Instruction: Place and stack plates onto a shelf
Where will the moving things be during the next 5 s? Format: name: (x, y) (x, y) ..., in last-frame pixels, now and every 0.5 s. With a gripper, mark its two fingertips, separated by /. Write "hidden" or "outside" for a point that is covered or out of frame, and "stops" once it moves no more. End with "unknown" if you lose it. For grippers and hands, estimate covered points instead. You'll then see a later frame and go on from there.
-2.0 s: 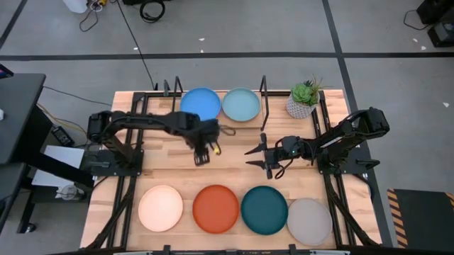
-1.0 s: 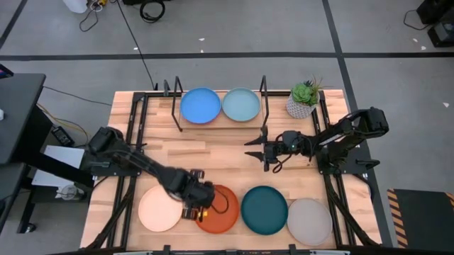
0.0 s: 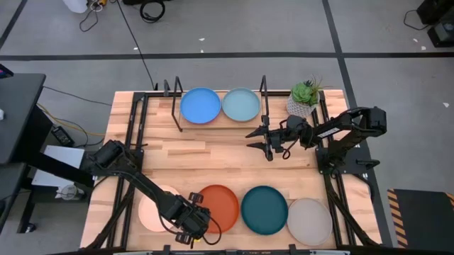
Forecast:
orange plate: (216, 209) (216, 209) (209, 201) (204, 194) (204, 186) (203, 163) (203, 133) (203, 115) (202, 105) stops
robot's left gripper: (198, 218)/(195, 225) (196, 217)/(194, 224) (195, 219)/(195, 220) (197, 216)/(197, 216) (198, 209)/(198, 209) (199, 187)/(199, 187) (197, 149)/(197, 150) (201, 129)/(201, 129) (199, 123)/(199, 123) (197, 125)/(197, 125) (199, 119)/(199, 124)
robot's right gripper: (246, 145)/(245, 137) (246, 145)/(245, 137) (246, 143)/(245, 136) (246, 143)/(245, 136) (246, 136)/(246, 128) (246, 135)/(246, 128) (246, 144)/(245, 136) (245, 150)/(244, 143) stops

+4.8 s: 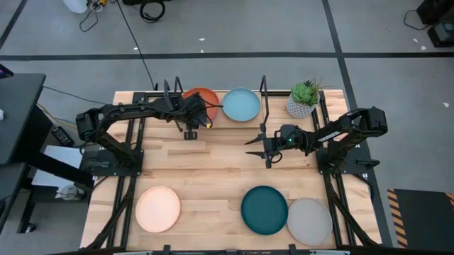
pale pink plate: (157, 209) (157, 209) (157, 209) (157, 209) (157, 209) (158, 208) (160, 204) (179, 187) (211, 154) (228, 124) (235, 103)
robot's left gripper: (200, 120)/(200, 123) (203, 120)/(203, 125) (188, 165)/(190, 169) (174, 200)/(178, 203) (178, 202)/(183, 203) (177, 208)/(182, 209) (178, 208)/(181, 209) (191, 201)/(191, 201) (207, 173)/(207, 173) (217, 138)/(217, 139) (225, 123)/(224, 123)
robot's right gripper: (245, 152)/(244, 145) (245, 152)/(244, 145) (245, 152)/(244, 145) (244, 147)/(244, 139) (246, 142)/(246, 135) (246, 142)/(246, 134) (246, 142)/(246, 134) (246, 143)/(245, 135) (249, 165)/(246, 158) (249, 173)/(246, 165) (249, 175)/(247, 167)

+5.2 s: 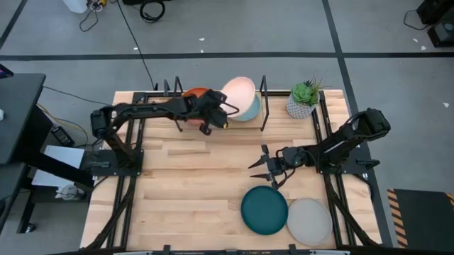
robot's left gripper: (226, 116)/(226, 116) (230, 119)/(230, 120) (229, 117)/(228, 118) (230, 114)/(229, 116) (230, 113)/(228, 117) (227, 108)/(227, 112) (226, 101)/(226, 105) (218, 95)/(219, 99) (219, 96)/(221, 100) (228, 133)/(227, 136) (231, 164)/(229, 167)
robot's right gripper: (250, 176)/(248, 169) (251, 179)/(249, 171) (250, 178)/(249, 171) (250, 179)/(249, 171) (250, 176)/(249, 169) (249, 172)/(248, 164) (249, 171)/(248, 163) (249, 171)/(248, 163) (249, 171)/(248, 164) (249, 171)/(249, 163) (251, 162)/(251, 155)

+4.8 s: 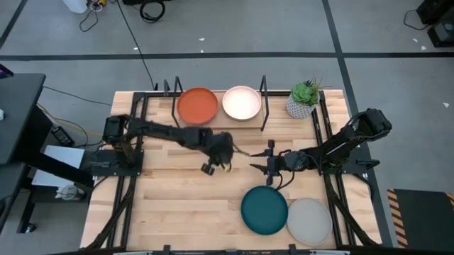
dark teal plate: (265, 210) (265, 210) (265, 210) (265, 210) (264, 209) (263, 207) (262, 205) (255, 190) (249, 182) (247, 181) (245, 180)
robot's left gripper: (227, 156)/(225, 160) (225, 163)/(224, 164) (212, 161)/(212, 162) (208, 162)/(208, 162) (206, 162)/(205, 162) (205, 162)/(205, 162) (206, 164)/(206, 164) (210, 175)/(210, 175) (223, 166)/(220, 172) (230, 173)/(227, 178) (230, 178)/(228, 180)
robot's right gripper: (249, 164)/(250, 156) (248, 160)/(249, 154) (243, 171)/(243, 165) (254, 192)/(252, 186) (259, 191)/(257, 183) (259, 189)/(259, 187) (258, 184)/(258, 184) (251, 169)/(251, 169) (249, 164)/(249, 163) (247, 163)/(247, 163) (244, 163)/(244, 162)

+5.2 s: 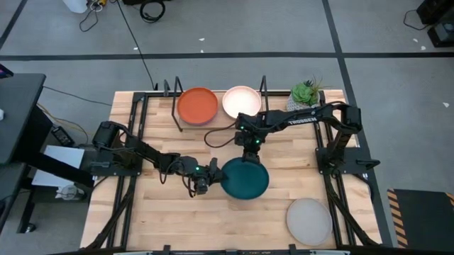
dark teal plate: (244, 178) (243, 165) (230, 142) (214, 117) (204, 107) (199, 105) stops
robot's left gripper: (229, 179)/(228, 181) (229, 177)/(228, 179) (220, 142)/(220, 143) (209, 126)/(209, 126) (202, 123)/(202, 124) (199, 117)/(200, 119) (199, 114)/(199, 120) (204, 122)/(204, 130) (217, 130)/(217, 139) (220, 133)/(219, 141) (219, 133)/(218, 141)
robot's right gripper: (242, 162)/(242, 161) (244, 141)/(244, 139) (253, 132)/(254, 129) (248, 138)/(249, 135) (247, 139)/(248, 136) (247, 140)/(247, 137) (247, 141)/(248, 138) (259, 169)/(258, 166) (276, 189)/(276, 186) (292, 200)/(291, 195) (300, 205)/(300, 201)

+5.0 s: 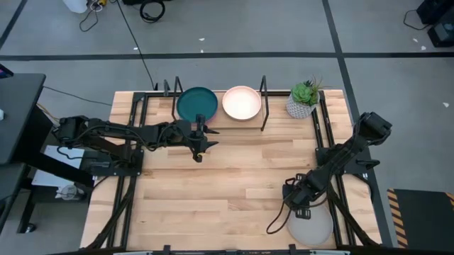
grey plate: (310, 222) (289, 221) (268, 195) (260, 186) (257, 180) (254, 164) (252, 148) (250, 132) (241, 121) (243, 111) (243, 106)
robot's left gripper: (219, 133)/(218, 141) (220, 144)/(217, 152) (229, 164)/(225, 168) (240, 168)/(236, 171) (246, 171)/(243, 172) (247, 173)/(245, 174) (246, 172)/(245, 173) (242, 139)/(241, 141) (235, 129)/(234, 131) (236, 120)/(236, 122) (238, 111)/(237, 113)
robot's right gripper: (300, 205)/(300, 201) (291, 198)/(291, 198) (277, 178)/(277, 178) (268, 170)/(268, 170) (264, 163)/(264, 163) (262, 160)/(263, 158) (263, 145)/(263, 143) (270, 137)/(270, 135) stops

